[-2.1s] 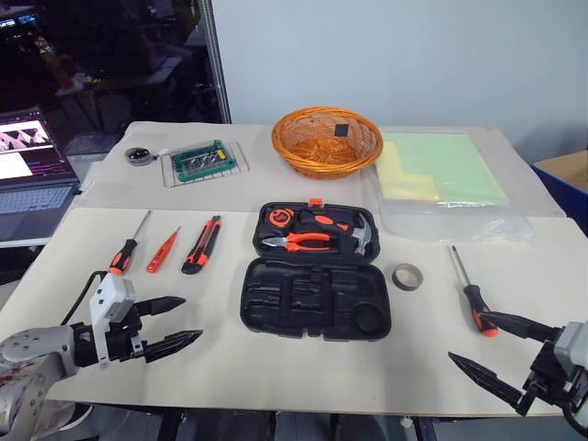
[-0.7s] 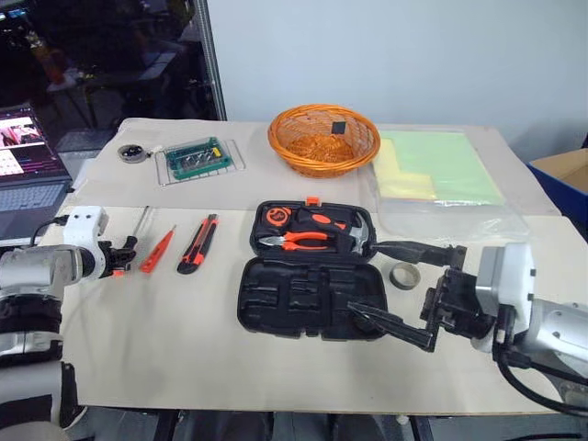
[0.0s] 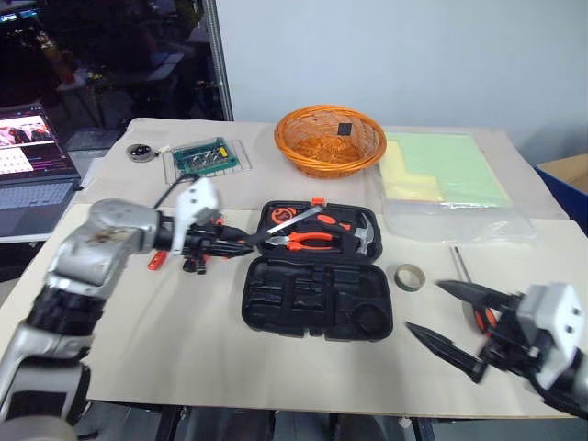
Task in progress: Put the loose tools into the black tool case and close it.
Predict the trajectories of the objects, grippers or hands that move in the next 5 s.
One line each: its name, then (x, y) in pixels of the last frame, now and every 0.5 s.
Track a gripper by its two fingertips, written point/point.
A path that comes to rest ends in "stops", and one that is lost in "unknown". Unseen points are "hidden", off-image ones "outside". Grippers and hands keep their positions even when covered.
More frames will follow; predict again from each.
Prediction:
black and orange screwdriver: (268, 232) (295, 264) (289, 272) (296, 267) (295, 265) (293, 268) (292, 269) (292, 268) (290, 268) (280, 268) (283, 267)
black and orange screwdriver: (473, 297) (469, 294) (469, 294) (469, 294) (469, 294) (469, 294) (469, 294) (469, 294) (459, 279) (401, 230) (323, 271)
orange voltage tester pen: (162, 252) hidden hidden hidden (162, 252) (162, 252) (162, 252) (162, 252) (157, 254) (141, 262) (147, 257)
orange and black utility knife: (200, 245) (200, 245) (200, 245) hidden (200, 245) (200, 245) (200, 245) hidden hidden (183, 252) (188, 249)
roll of tape: (406, 277) (399, 273) (403, 275) (403, 275) (403, 275) (403, 275) (403, 275) (403, 275) (399, 273) (386, 269) (392, 272)
black tool case: (313, 272) (313, 272) (313, 272) (316, 270) (313, 268) (311, 269) (310, 270) (310, 270) (307, 270) (296, 268) (303, 268)
left gripper: (249, 235)/(254, 249) (275, 260)/(275, 271) (275, 267)/(274, 277) (279, 263)/(278, 274) (291, 259)/(290, 268) (293, 263)/(294, 268) (289, 262)/(290, 268) (291, 263)/(293, 290) (290, 267)/(294, 318) (262, 269)/(267, 312) (195, 281)/(210, 319)
right gripper: (435, 283)/(405, 322) (487, 307)/(452, 347) (456, 258)/(429, 309) (441, 260)/(421, 310) (440, 265)/(417, 312) (437, 269)/(414, 315) (453, 268)/(421, 305) (471, 283)/(442, 302) (473, 290)/(456, 295) (426, 240)/(415, 250) (344, 267)/(343, 277)

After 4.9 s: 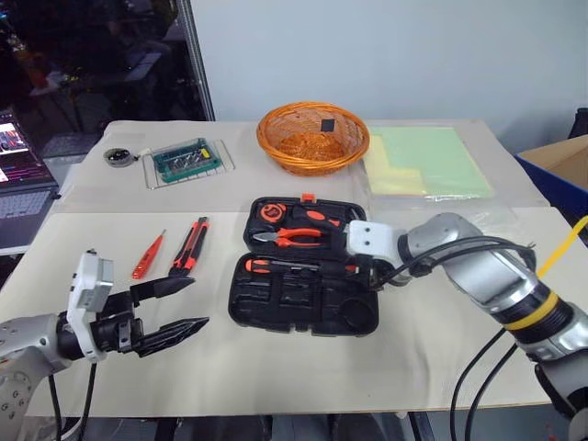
black and orange screwdriver: (323, 268) (321, 278) (321, 281) stops
orange voltage tester pen: (148, 256) (142, 258) (142, 258) (142, 258) (142, 258) (142, 258) (142, 256) (169, 250) (253, 272) (271, 285) (271, 287)
left gripper: (196, 280)/(210, 319) (196, 283)/(210, 322) (201, 284)/(215, 325) (203, 281)/(218, 319) (191, 269)/(216, 298) (144, 252)/(175, 264) (135, 253)/(164, 255) (169, 243)/(179, 246) (256, 266)/(258, 275) (273, 280)/(273, 291) (276, 276)/(275, 292)
right gripper: (345, 265)/(345, 275) (339, 273)/(338, 284) (337, 270)/(335, 282) (318, 258)/(316, 264) (324, 264)/(322, 270) (343, 243)/(336, 273) (354, 246)/(335, 295) (366, 253)/(346, 304) (410, 283)/(388, 336) (420, 290)/(396, 343) (413, 288)/(388, 340)

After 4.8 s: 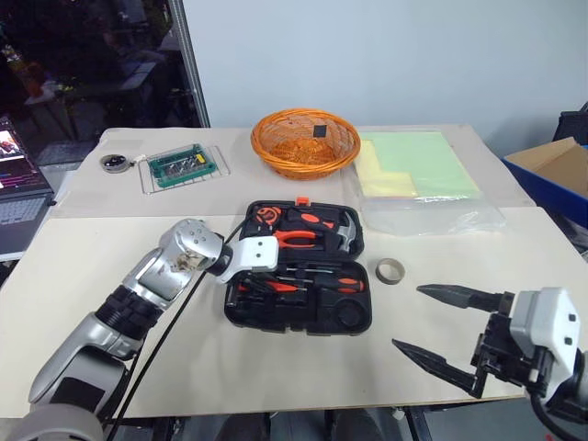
orange and black utility knife: hidden (184, 250) (189, 249) (191, 249) (191, 249) (191, 249) (191, 249) (191, 249) (192, 249) (249, 273) (287, 298)
left gripper: (274, 281)/(274, 293) (279, 267)/(277, 289) (272, 280)/(272, 291) (271, 277)/(271, 282) (269, 279)/(269, 284) (270, 281)/(270, 286) (272, 275)/(272, 280) (216, 256)/(231, 259) (183, 248)/(203, 251) (238, 269)/(250, 285) (274, 292)/(279, 314)
right gripper: (416, 289)/(391, 340) (407, 287)/(384, 340) (400, 282)/(379, 335) (398, 280)/(377, 333) (395, 281)/(375, 333) (393, 281)/(373, 333) (390, 281)/(371, 333) (379, 272)/(359, 326) (373, 257)/(353, 310) (390, 265)/(369, 316) (408, 282)/(388, 335)

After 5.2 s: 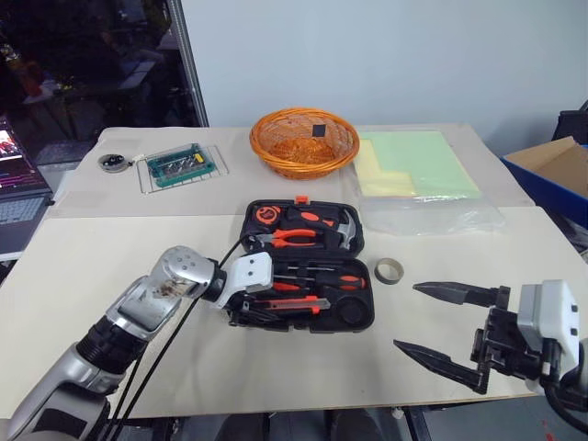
roll of tape: (390, 272) (390, 272) (390, 272) (390, 272) (390, 272) (390, 272) (390, 272) (390, 267) (389, 262) (348, 304) (355, 311)
left gripper: (274, 299)/(278, 319) (276, 295)/(279, 312) (287, 295)/(287, 306) (291, 306)/(291, 311) (288, 297)/(288, 301) (293, 300)/(293, 304) (288, 268)/(293, 310) (286, 268)/(294, 311) (284, 267)/(296, 312) (254, 294)/(263, 342) (253, 293)/(262, 340)
right gripper: (413, 287)/(393, 341) (408, 282)/(390, 338) (403, 279)/(385, 335) (401, 279)/(383, 335) (396, 281)/(379, 337) (396, 279)/(377, 330) (405, 268)/(388, 295) (397, 266)/(385, 283) (390, 264)/(382, 272) (352, 307)/(344, 315) (359, 314)/(352, 322)

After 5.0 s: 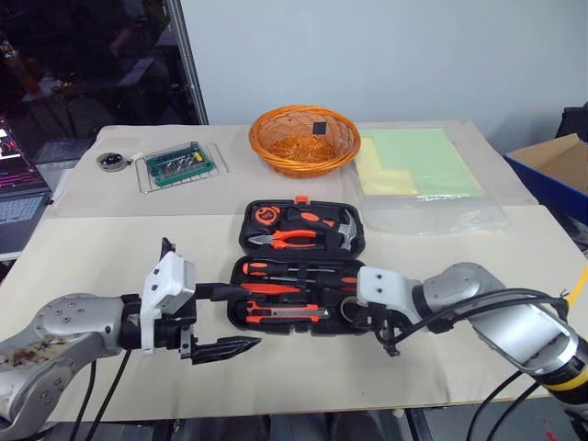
black and orange screwdriver: (283, 267) (282, 271) (277, 271) (277, 271) (278, 272) (291, 260) (300, 256) hidden hidden hidden hidden
black and orange screwdriver: (326, 282) (325, 286) (322, 285) (322, 285) (323, 284) (335, 272) (342, 269) hidden hidden hidden hidden
orange voltage tester pen: (275, 287) (273, 290) (267, 291) (267, 291) (270, 293) (283, 280) (290, 276) (286, 279) hidden hidden hidden
orange and black utility knife: (288, 313) (287, 315) (283, 316) (283, 316) (286, 318) (299, 304) (305, 298) (301, 300) hidden hidden hidden
roll of tape: (355, 311) (354, 318) (350, 317) (350, 317) (354, 315) (366, 301) (372, 302) (367, 308) hidden hidden hidden
black tool case: (304, 268) (303, 272) (298, 271) (298, 271) (300, 270) (315, 250) (325, 253) (319, 277) (317, 272) (319, 263) (319, 260)
left gripper: (253, 293)/(262, 340) (256, 251)/(275, 282) (262, 222)/(277, 218) (251, 226)/(261, 218) (243, 224)/(250, 219) (249, 205)/(255, 205) (252, 215)/(256, 223) (236, 269)/(237, 291) (228, 291)/(230, 317) (255, 280)/(258, 306) (281, 272)/(282, 297)
right gripper: (359, 314)/(352, 322) (345, 263)/(318, 285) (375, 230)/(366, 221) (359, 239)/(354, 233) (361, 236)/(356, 230) (381, 221)/(377, 222) (399, 232)/(394, 243) (398, 293)/(392, 309) (391, 304)/(388, 309) (390, 273)/(387, 276) (376, 302)/(373, 306)

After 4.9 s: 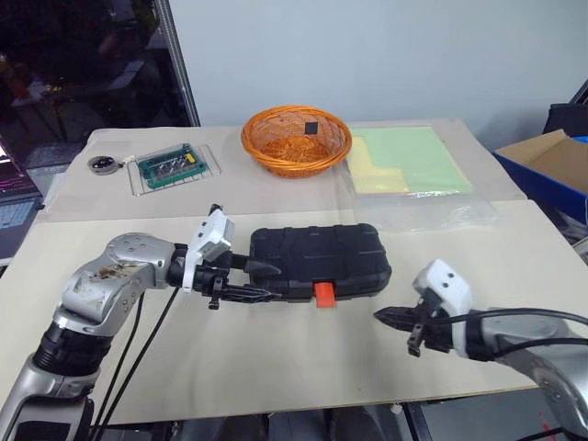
black tool case: (319, 263) (317, 251) (312, 245) (311, 243) (311, 243) (309, 243) (305, 239) stops
left gripper: (281, 271)/(282, 296) (283, 275)/(283, 299) (294, 267)/(297, 288) (299, 268)/(304, 289) (300, 271)/(305, 291) (298, 270)/(304, 290) (296, 286)/(301, 307) (304, 277)/(310, 298) (298, 250)/(311, 266) stops
right gripper: (376, 312)/(374, 316) (374, 267)/(369, 273) (371, 254)/(353, 267) (353, 255)/(336, 269) (345, 262)/(330, 277) (342, 263)/(327, 276) (355, 271)/(336, 282) (335, 264)/(333, 268) (326, 264)/(323, 267) (324, 253)/(321, 256) (323, 248)/(320, 252)

